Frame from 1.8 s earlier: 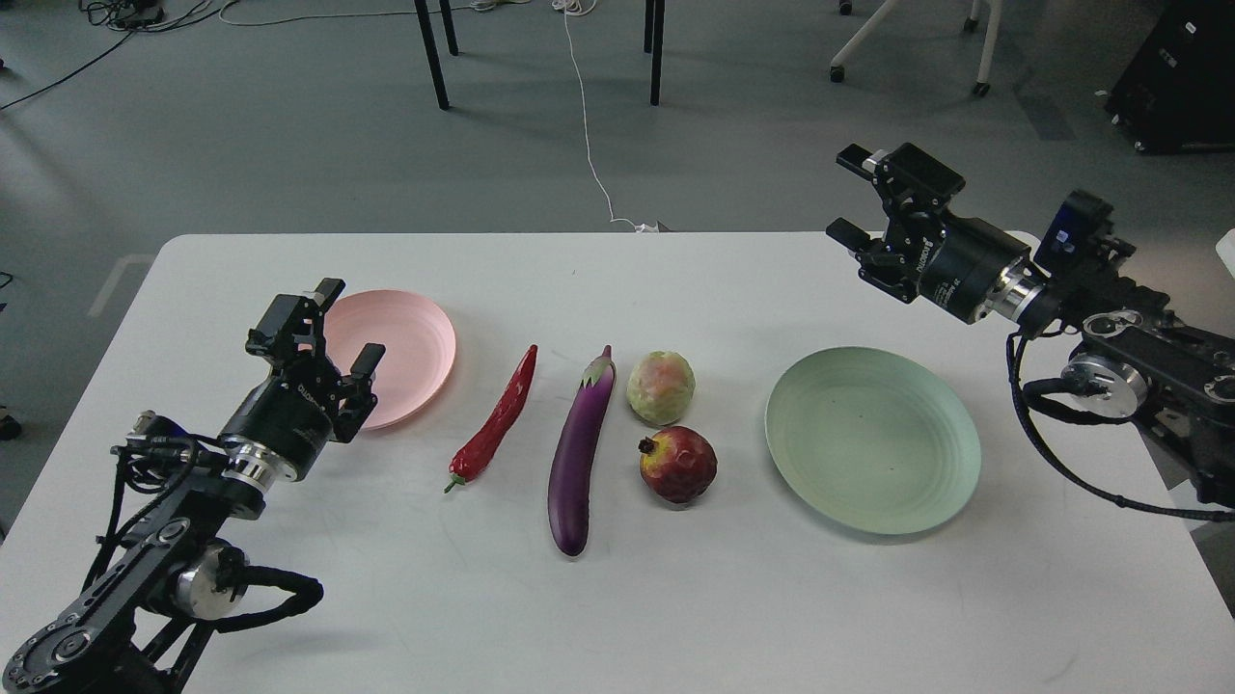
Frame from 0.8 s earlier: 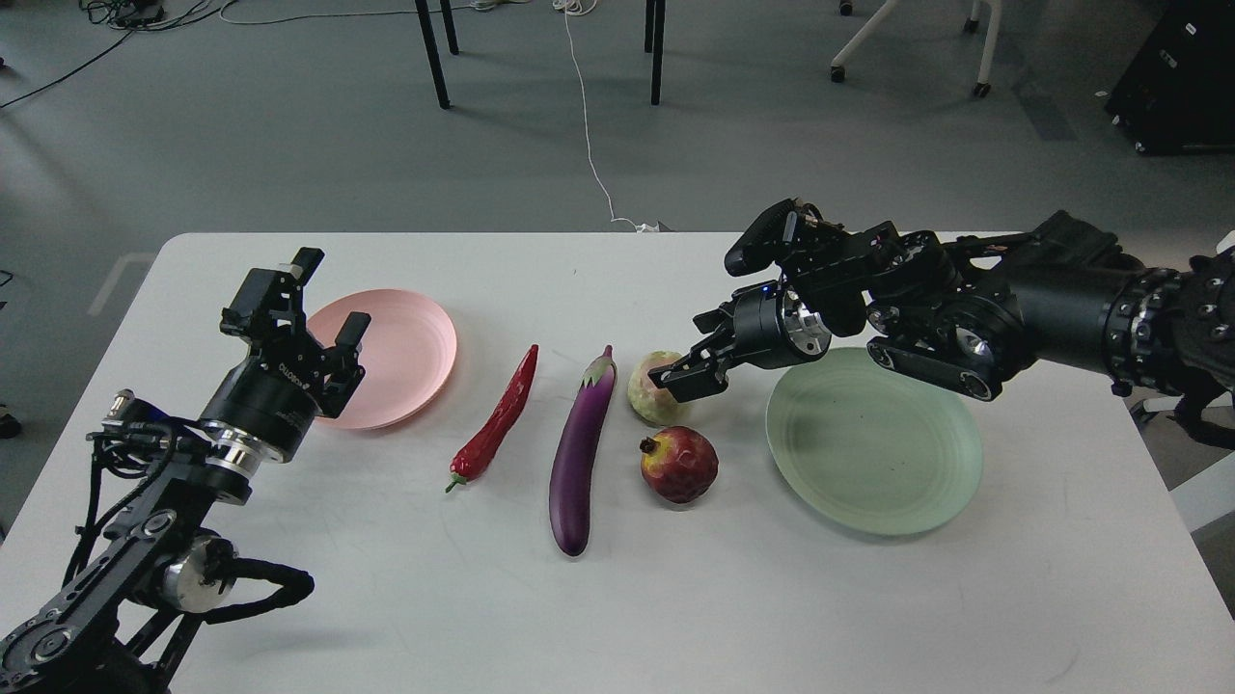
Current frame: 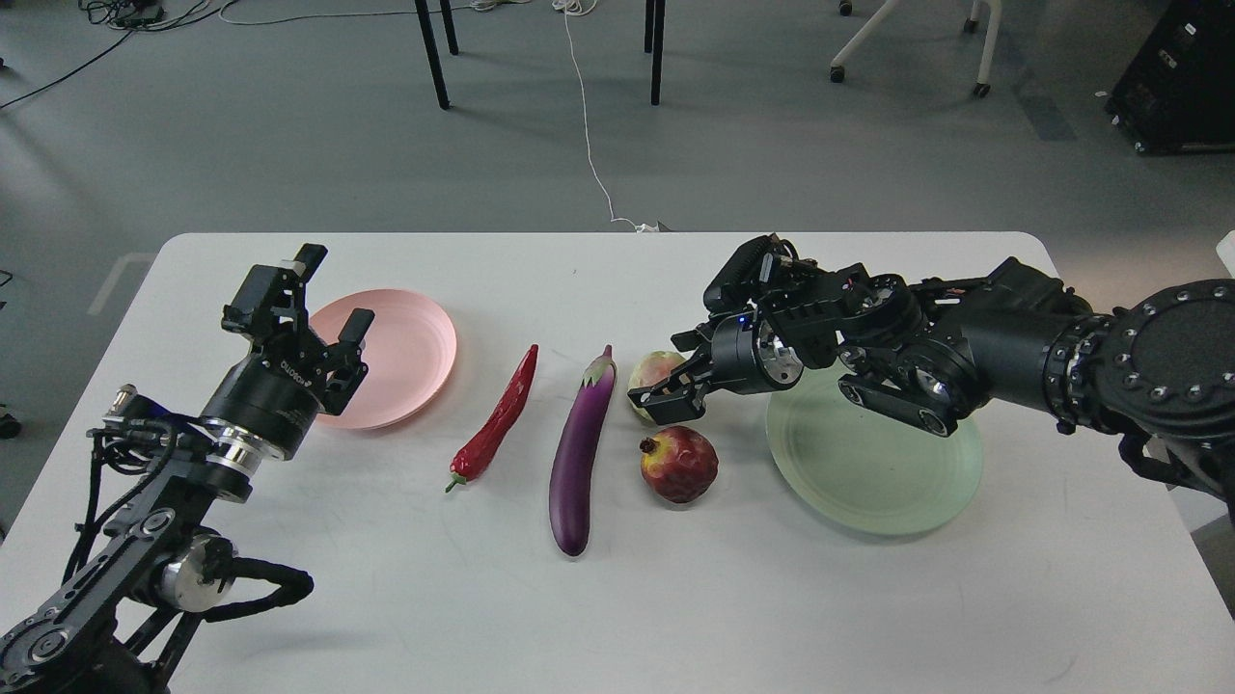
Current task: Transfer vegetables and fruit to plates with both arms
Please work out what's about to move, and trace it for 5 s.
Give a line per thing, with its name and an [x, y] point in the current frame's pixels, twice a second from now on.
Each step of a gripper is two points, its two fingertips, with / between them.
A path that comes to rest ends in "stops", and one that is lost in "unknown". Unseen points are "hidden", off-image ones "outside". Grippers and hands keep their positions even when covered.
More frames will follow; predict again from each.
pale green-pink peach: [660, 387] [693, 344] [760, 302] [885, 366] [900, 390] [911, 405] stops
red pomegranate: [679, 465] [679, 464] [679, 463] [679, 463] [679, 463] [679, 463] [678, 463] [679, 465] [780, 448] [873, 448] [874, 465]
robot's left gripper: [320, 248]/[371, 308] [318, 243]/[368, 303] [316, 235]/[368, 296] [324, 235]/[376, 297] [323, 232]/[376, 294] [323, 230]/[376, 292] [320, 242]/[374, 303] [313, 242]/[367, 303] [310, 239]/[364, 300] [316, 238]/[370, 299] [285, 204]/[334, 269]
robot's right gripper: [634, 399]/[673, 349] [647, 404]/[662, 381] [746, 297]/[763, 273] [870, 384]/[895, 351] [870, 397]/[910, 346] [732, 421]/[763, 361] [666, 470]/[696, 412] [658, 472]/[672, 444] [730, 395]/[746, 366] [852, 464]/[881, 415] [784, 331]/[830, 295]

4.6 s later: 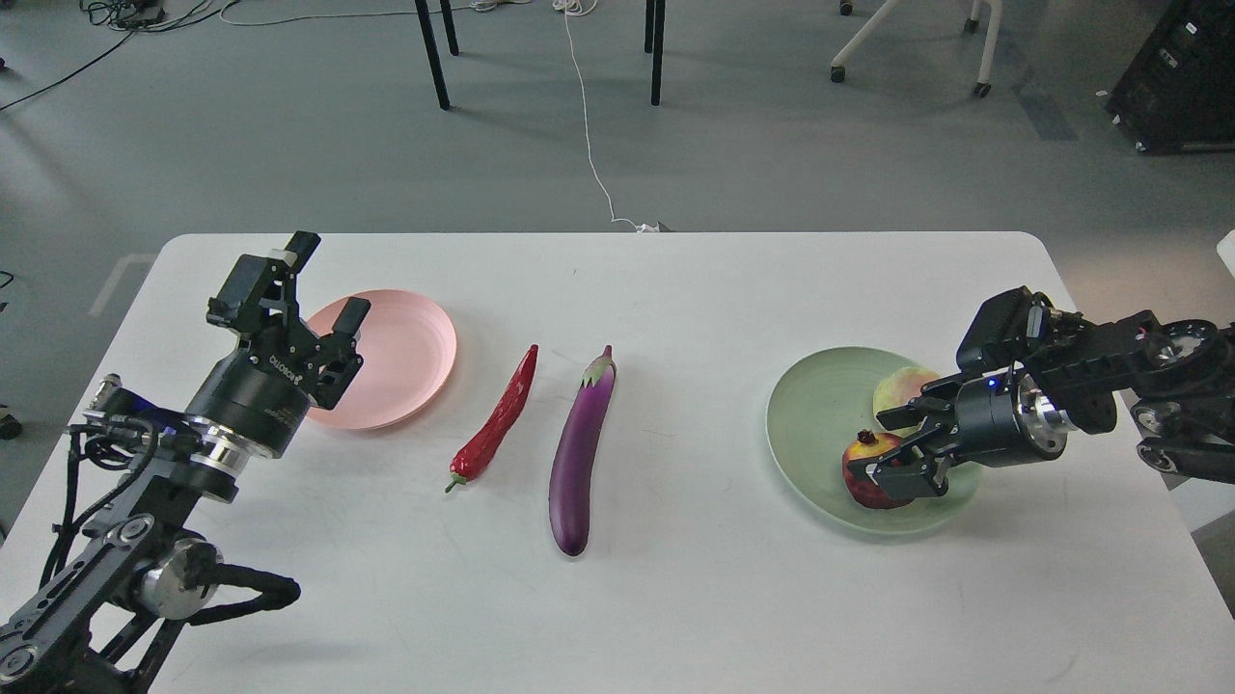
red chili pepper: [498, 420] [498, 420] [498, 420] [498, 420] [498, 420] [501, 417] [462, 339] [362, 343] [331, 347] stops
robot's left gripper: [314, 236]/[368, 298] [266, 177]/[312, 244] [475, 272]/[440, 281] [545, 397]/[493, 349] [516, 450]/[477, 411] [480, 460]/[472, 454] [447, 385]/[435, 380] [343, 368]/[285, 357] [485, 345]/[427, 322] [602, 426]/[545, 402] [600, 443]/[543, 421]
robot's right gripper: [853, 476]/[886, 422] [771, 228]/[815, 238] [959, 157]/[905, 232] [989, 192]/[935, 264] [996, 188]/[940, 260] [997, 185]/[940, 257] [996, 185]/[939, 257] [990, 186]/[934, 258] [990, 186]/[933, 258] [995, 187]/[939, 259] [997, 198]/[941, 269]

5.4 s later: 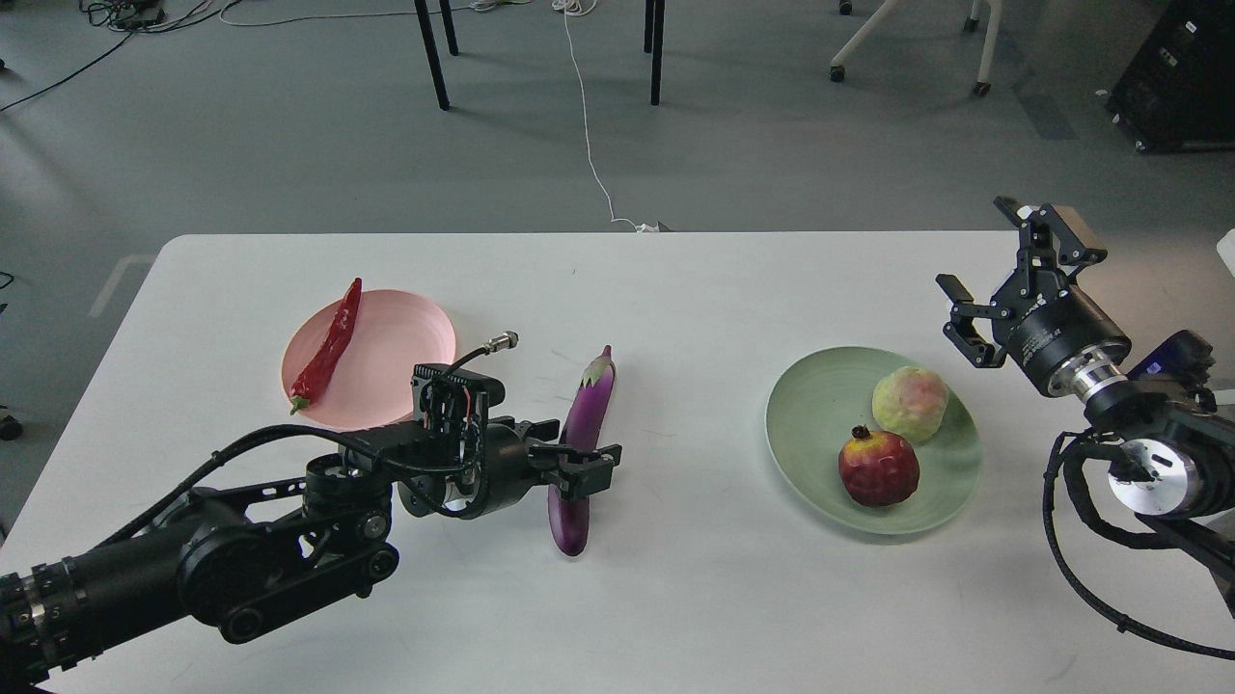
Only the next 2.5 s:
purple eggplant: [579, 453] [528, 415] [458, 363] [390, 368] [354, 372] [345, 372]
robot's left gripper: [618, 460]/[565, 440] [590, 458]/[577, 454] [486, 373]/[473, 368] [407, 363]/[345, 345] [382, 263]/[321, 269] [393, 186]/[405, 256]
robot's right gripper: [998, 201]/[942, 272] [997, 201]/[942, 272] [995, 202]/[939, 272] [990, 203]/[935, 274] [988, 199]/[933, 270] [965, 184]/[907, 255]

